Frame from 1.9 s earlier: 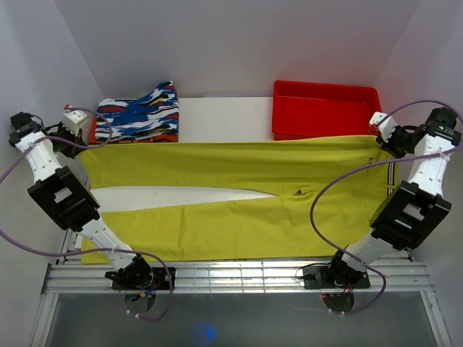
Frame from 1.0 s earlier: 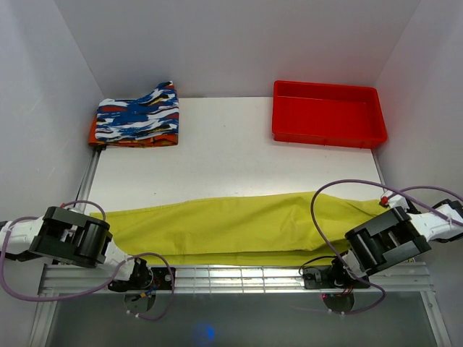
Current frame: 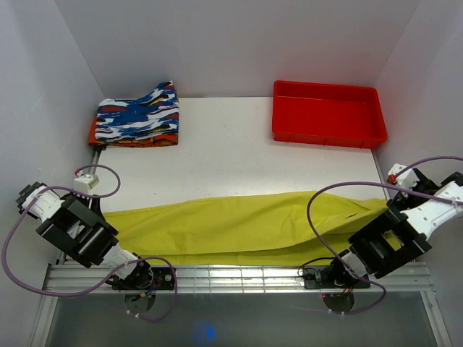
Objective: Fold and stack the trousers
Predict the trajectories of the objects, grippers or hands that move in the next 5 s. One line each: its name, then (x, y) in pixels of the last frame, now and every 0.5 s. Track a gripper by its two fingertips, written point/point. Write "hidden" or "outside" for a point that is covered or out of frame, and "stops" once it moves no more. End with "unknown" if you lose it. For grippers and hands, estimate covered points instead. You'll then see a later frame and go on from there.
yellow trousers: (245, 231) (249, 230) (249, 230) (248, 229) (244, 222) (240, 206) stops
robot's left gripper: (93, 215)/(105, 219) (94, 216)/(106, 221) (99, 218)/(110, 223) (102, 224)/(111, 225) (103, 222)/(110, 219) (93, 199)/(102, 196) (99, 184)/(113, 185) (114, 204)/(128, 204) (111, 204)/(126, 204) (109, 206)/(125, 206) (104, 207)/(118, 205)
robot's right gripper: (395, 212)/(411, 192) (399, 237)/(422, 221) (419, 216)/(443, 203) (363, 225)/(370, 215) (354, 218)/(360, 212) (346, 202)/(354, 192) (370, 202)/(383, 182) (361, 238)/(370, 215) (365, 222)/(376, 199) (369, 217)/(371, 210) (381, 194)/(381, 192)

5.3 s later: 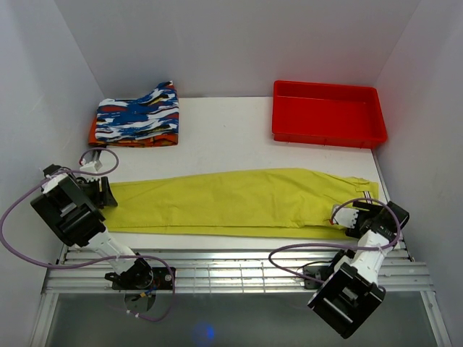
robot's left gripper: (102, 207)/(116, 205) (100, 204)/(114, 203) (115, 201)/(126, 205) (185, 195)/(190, 205) (215, 214)/(217, 222) (216, 206)/(220, 215) (212, 202)/(218, 209) (205, 206)/(210, 214) (197, 218)/(199, 224) (186, 228)/(186, 230) (188, 225)/(188, 225)
robot's right gripper: (369, 227)/(375, 209) (391, 203)/(403, 179) (353, 225)/(360, 209) (354, 201)/(361, 188) (330, 235)/(332, 220) (323, 219)/(326, 203) (321, 227)/(323, 212) (325, 213)/(325, 212) (326, 238)/(326, 238) (326, 236)/(326, 236) (326, 227)/(326, 226)

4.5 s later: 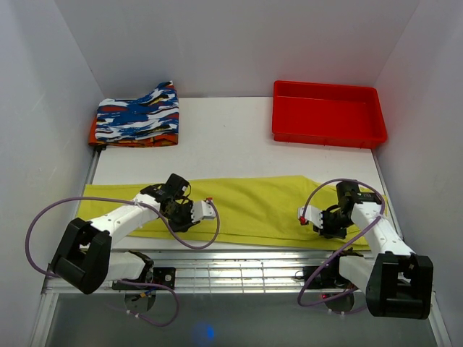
yellow trousers: (239, 211) (238, 204) (237, 200) (237, 202) (236, 210) (233, 205) (230, 201) (232, 200) (237, 199) (242, 198) (242, 198)
robot's left gripper: (186, 228)/(186, 231) (188, 225)/(188, 225) (188, 219)/(188, 219) (187, 223)/(187, 223) (186, 239)/(186, 239) (191, 212)/(192, 227) (153, 184)/(166, 196) (145, 204)/(158, 207) (111, 184)/(128, 186) (92, 199)/(110, 195) (107, 200)/(108, 200)
robot's right gripper: (326, 236)/(326, 236) (326, 229)/(326, 228) (328, 210)/(328, 210) (331, 210)/(331, 210) (328, 231)/(328, 226) (328, 199)/(332, 177) (313, 195)/(323, 181) (330, 205)/(344, 193) (338, 208)/(352, 196) (346, 212)/(361, 202) (347, 213)/(362, 202)

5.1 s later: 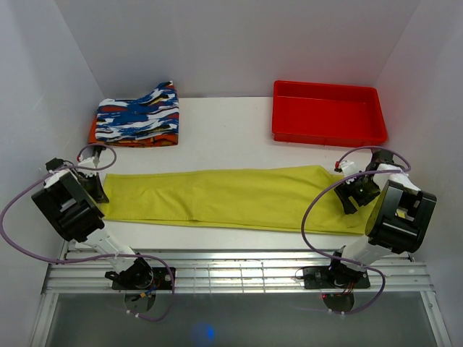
yellow trousers: (242, 198) (226, 192) (249, 192) (264, 194) (268, 195) (269, 196) (272, 197) (273, 198) stops
robot's left gripper: (108, 200)/(108, 200) (87, 168)/(87, 168) (145, 155)/(145, 155) (212, 175)/(212, 175) (239, 177)/(239, 177) (248, 188)/(248, 188) (254, 194)/(254, 194) (254, 193)/(254, 193) (266, 191)/(266, 191) (256, 195)/(275, 197) (194, 192)/(207, 191)
robot's right gripper: (347, 213)/(361, 202) (320, 212)/(332, 200) (322, 183)/(338, 171) (367, 198)/(388, 196) (364, 205)/(384, 203) (363, 207)/(382, 204) (358, 212)/(376, 210) (357, 216)/(367, 215) stops

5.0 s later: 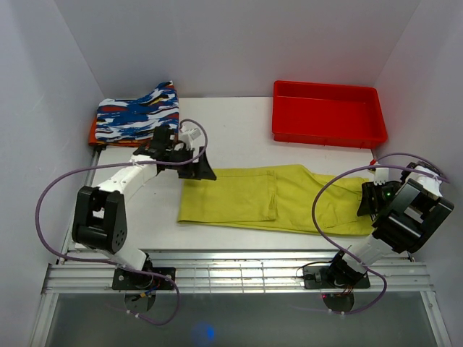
yellow trousers: (277, 199) (266, 198) (257, 197) (257, 197) (255, 197) (252, 197) (252, 197) (251, 197) (235, 190) (245, 189) (259, 191)
robot's left gripper: (203, 179)/(217, 179) (171, 201)/(184, 197) (147, 197)/(161, 193) (147, 199)/(161, 197) (161, 203)/(161, 203) (152, 203)/(153, 202) (147, 200)/(154, 194) (152, 195)/(152, 195) (140, 175)/(140, 175) (194, 160)/(194, 160) (268, 177)/(268, 177)
robot's right gripper: (358, 214)/(368, 213) (359, 215)/(368, 213) (355, 213)/(367, 212) (344, 213)/(358, 214) (347, 212)/(354, 213) (348, 213)/(349, 213) (345, 208)/(360, 209) (350, 207)/(364, 208) (330, 207)/(331, 207) (319, 202)/(320, 202) (312, 201)/(313, 201)

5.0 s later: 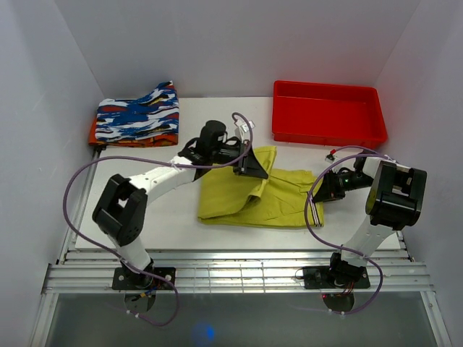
yellow trousers: (259, 191) (264, 192) (266, 192) stops
robot's left gripper: (268, 177)/(268, 177) (300, 190)/(300, 190) (312, 192)/(312, 192) (316, 193)/(316, 193) (318, 193)/(318, 193) (304, 200)/(314, 199) (247, 164)/(257, 164) (230, 180)/(236, 175) (216, 166)/(223, 163) (205, 203)/(214, 199) (210, 209)/(217, 202)
robot's right gripper: (312, 201)/(313, 201) (310, 199)/(311, 200) (310, 199)/(311, 199) (309, 199)/(310, 200) (309, 200)/(310, 200) (316, 198)/(322, 199) (323, 170)/(338, 166) (296, 217)/(305, 217) (300, 203)/(306, 200) (246, 139)/(251, 132) (220, 161)/(224, 155)

